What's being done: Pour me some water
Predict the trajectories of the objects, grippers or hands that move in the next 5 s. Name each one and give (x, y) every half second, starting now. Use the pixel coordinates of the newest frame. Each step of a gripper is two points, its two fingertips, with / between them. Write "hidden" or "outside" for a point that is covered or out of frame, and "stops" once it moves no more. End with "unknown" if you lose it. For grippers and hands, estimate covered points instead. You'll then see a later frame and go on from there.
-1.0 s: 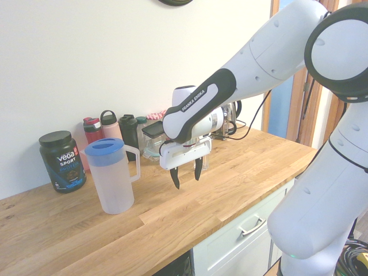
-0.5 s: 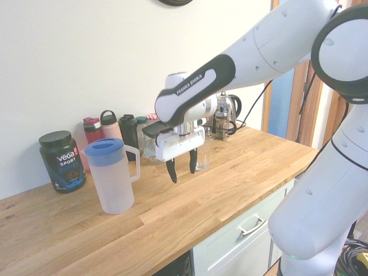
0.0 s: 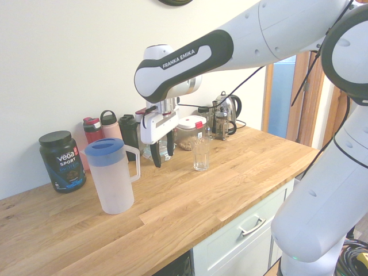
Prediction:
translucent pitcher with blue lid: (112, 175) (111, 175) (111, 175) (110, 174) (111, 173) (115, 172) (120, 167) (123, 149) (152, 116) (194, 99) (226, 102)
robot gripper: (159, 167)/(171, 156) (144, 169)/(156, 157) (129, 171)/(141, 157) (126, 170)/(136, 158) (129, 167)/(134, 160) (133, 162)/(136, 159) (136, 154)/(139, 152) (140, 137)/(143, 135) (169, 103)/(172, 101) (209, 85)/(211, 83) (239, 87)/(239, 85)

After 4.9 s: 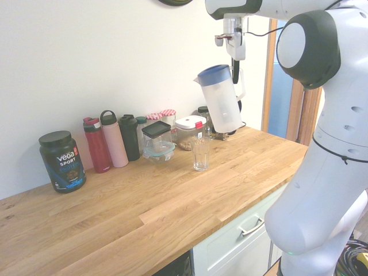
translucent pitcher with blue lid: (221, 98) (238, 112) (236, 124) (235, 130) (231, 129) (230, 128) (231, 128) (232, 117) (205, 105) (172, 112) (141, 147)
robot gripper: (235, 83)/(235, 82) (250, 96)/(249, 95) (246, 108)/(245, 106) (242, 114)/(241, 112) (237, 115)/(237, 113) (235, 115)/(235, 114) (237, 116)/(236, 114) (241, 102)/(240, 100) (220, 91)/(221, 89) (191, 101)/(193, 99) (159, 140)/(163, 138)

